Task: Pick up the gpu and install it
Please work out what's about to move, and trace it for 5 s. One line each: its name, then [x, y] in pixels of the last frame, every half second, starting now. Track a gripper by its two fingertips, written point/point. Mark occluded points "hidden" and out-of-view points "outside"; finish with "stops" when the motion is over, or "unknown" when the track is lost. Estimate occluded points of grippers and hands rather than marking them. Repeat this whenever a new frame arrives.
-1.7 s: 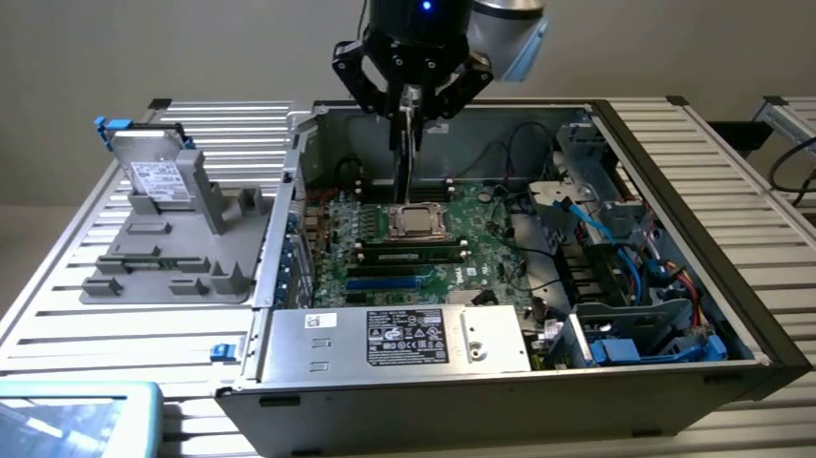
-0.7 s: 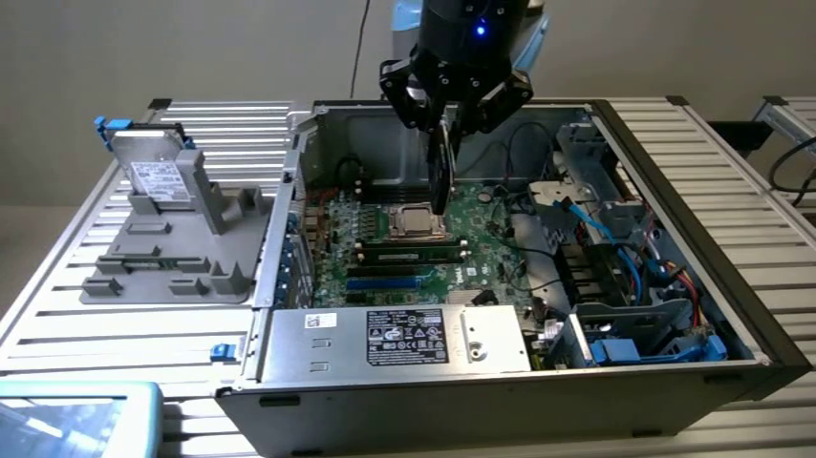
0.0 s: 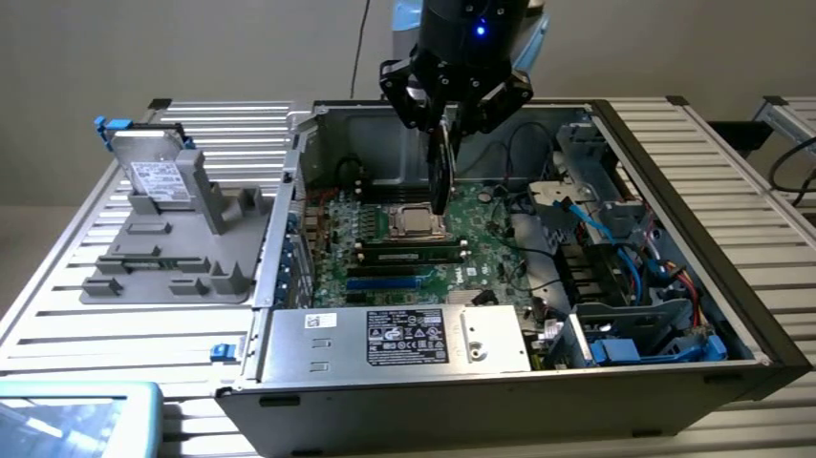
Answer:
gripper: [448, 153]/[430, 152] [448, 153]/[431, 152] [446, 153]/[428, 153] [443, 153]/[426, 154] [441, 153]/[424, 155] [439, 154]/[423, 157] [437, 155]/[421, 159] [435, 157]/[421, 161] [434, 158]/[420, 164] [433, 159]/[420, 166] [436, 161]/[425, 169]

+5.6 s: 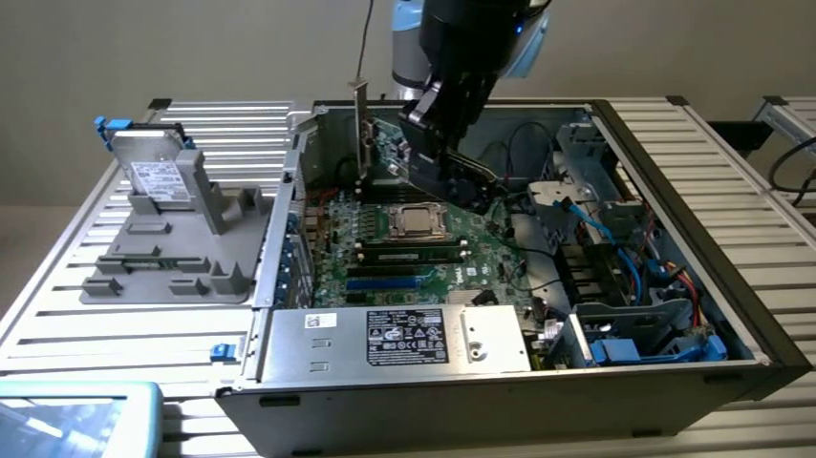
graphics card with black heatsink: [427, 165] [428, 168] [428, 170] [428, 172] [427, 174] [427, 177] stops
gripper: [440, 163]/[431, 172] [443, 164]/[435, 174] [444, 166]/[438, 176] [443, 167]/[438, 178] [443, 169]/[439, 180] [442, 171]/[440, 182] stops

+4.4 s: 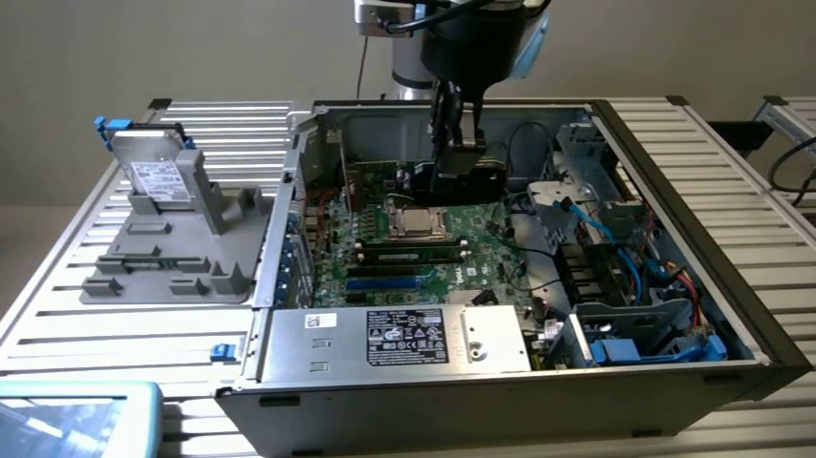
graphics card with black heatsink: [426, 183] [425, 183] [424, 183] [421, 184] [419, 184] [412, 186] [404, 189] [398, 193] [394, 199] [391, 204] [388, 211]
gripper: [440, 175]/[441, 187] [439, 175]/[441, 187] [438, 176]/[440, 187] [434, 177]/[435, 188] [433, 177]/[435, 188] [423, 178]/[425, 189] [415, 180]/[417, 192] [413, 186]/[414, 197] [408, 191]/[409, 203] [403, 196]/[404, 207] [401, 203]/[402, 215]

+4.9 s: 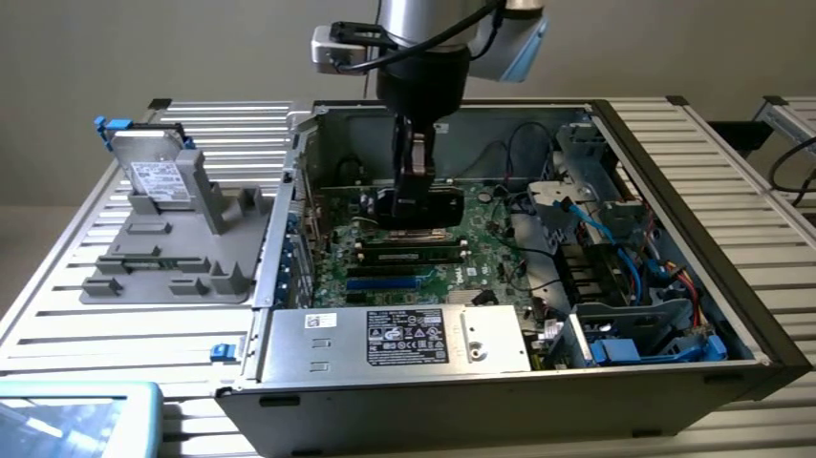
graphics card with black heatsink: [388, 209] [388, 220] [388, 232] [388, 237] [388, 242] [386, 247] [383, 252] [381, 254] stops
gripper: [402, 201]/[402, 213] [401, 213]/[402, 224] [402, 224]/[402, 236] [401, 230]/[402, 242] [401, 236]/[402, 248] [400, 241]/[401, 253] [396, 245]/[397, 257] [396, 246]/[397, 258] [394, 247]/[395, 259] stops

